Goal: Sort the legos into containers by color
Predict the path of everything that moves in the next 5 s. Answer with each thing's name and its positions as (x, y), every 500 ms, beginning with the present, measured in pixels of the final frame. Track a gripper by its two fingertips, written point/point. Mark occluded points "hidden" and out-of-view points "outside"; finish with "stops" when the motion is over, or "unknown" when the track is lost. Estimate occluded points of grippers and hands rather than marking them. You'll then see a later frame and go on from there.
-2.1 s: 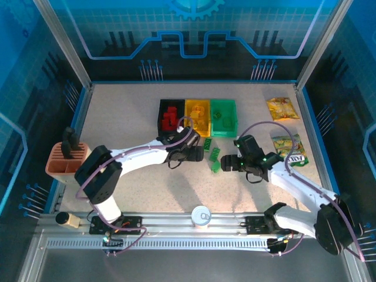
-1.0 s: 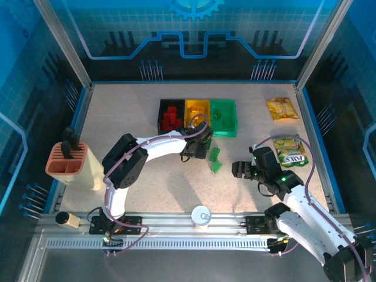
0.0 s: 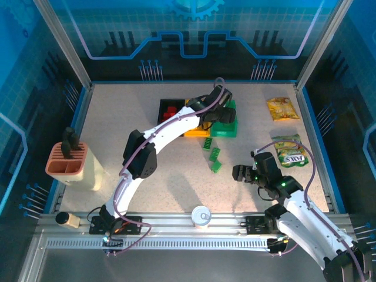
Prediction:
small green lego brick: (216, 167) (216, 167) (216, 167) (216, 167) hidden hidden hidden hidden hidden (219, 124) hidden
robot's left gripper: (217, 113)/(229, 116) (215, 108)/(231, 111) (209, 116)/(226, 120) (178, 147)/(194, 151) (161, 162)/(177, 164) (156, 164)/(172, 166) (155, 165)/(171, 166) (156, 178)/(171, 178) (161, 184)/(177, 186) (165, 184)/(180, 187) (165, 183)/(180, 187)
robot's right gripper: (236, 170)/(255, 171) (236, 169)/(254, 170) (236, 169)/(254, 170) (225, 175)/(242, 173) (210, 168)/(227, 165) (209, 168)/(217, 166) (208, 162)/(216, 160) (221, 129)/(230, 129) (219, 117)/(227, 116) (214, 118)/(229, 117) (210, 134)/(223, 132)

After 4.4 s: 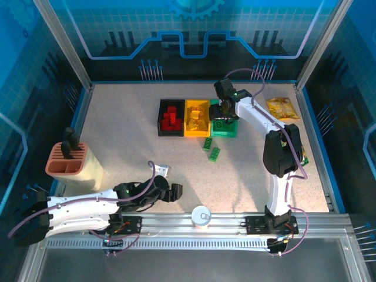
long green lego brick: (207, 144) (207, 144) (207, 144) (207, 144) hidden hidden hidden (227, 124) stops
robot's left gripper: (165, 184)/(180, 187) (165, 183)/(180, 186) (165, 183)/(180, 187) (165, 183)/(180, 187) (165, 182)/(180, 186) (165, 182)/(180, 186) (164, 183)/(179, 187) (164, 183)/(179, 187) (173, 175)/(190, 181) (194, 160)/(210, 166) (203, 152)/(217, 158)
robot's right gripper: (214, 117)/(229, 116) (212, 130)/(226, 128) (205, 143)/(216, 142) (202, 144)/(212, 142) (200, 149)/(206, 148) (211, 130)/(216, 130) (223, 116)/(231, 116) (221, 123)/(236, 122) (225, 137)/(241, 137) (235, 152)/(252, 152) (238, 165)/(254, 165)

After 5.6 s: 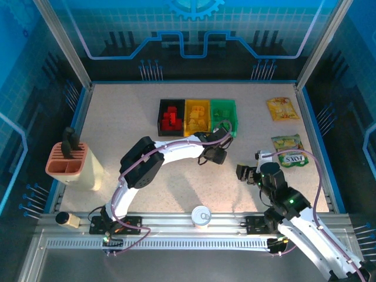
robot's left gripper: (210, 154)/(219, 158) (211, 155)/(217, 158) (217, 139)/(224, 142) (218, 112)/(225, 114) (215, 109)/(228, 112) (206, 111)/(219, 114) (164, 119)/(183, 125) (130, 134)/(154, 138) (122, 143)/(145, 143) (101, 156)/(124, 149) (101, 158)/(125, 152)
robot's right gripper: (240, 165)/(256, 164) (240, 165)/(257, 164) (240, 165)/(257, 164) (241, 165)/(257, 164) (240, 165)/(256, 164) (238, 166)/(256, 164) (231, 155)/(252, 149) (247, 149)/(271, 146) (253, 156)/(276, 155) (253, 156)/(277, 155) (258, 152)/(281, 155)

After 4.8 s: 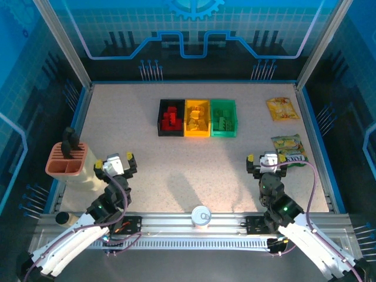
robot's left gripper: (102, 159)/(125, 153) (95, 157)/(117, 148) (110, 145)/(131, 140) (117, 128)/(137, 127) (120, 130)/(139, 129) stops
robot's right gripper: (254, 155)/(278, 155) (269, 148)/(290, 155) (249, 135)/(270, 136) (248, 127)/(268, 126) (247, 130)/(267, 128) stops

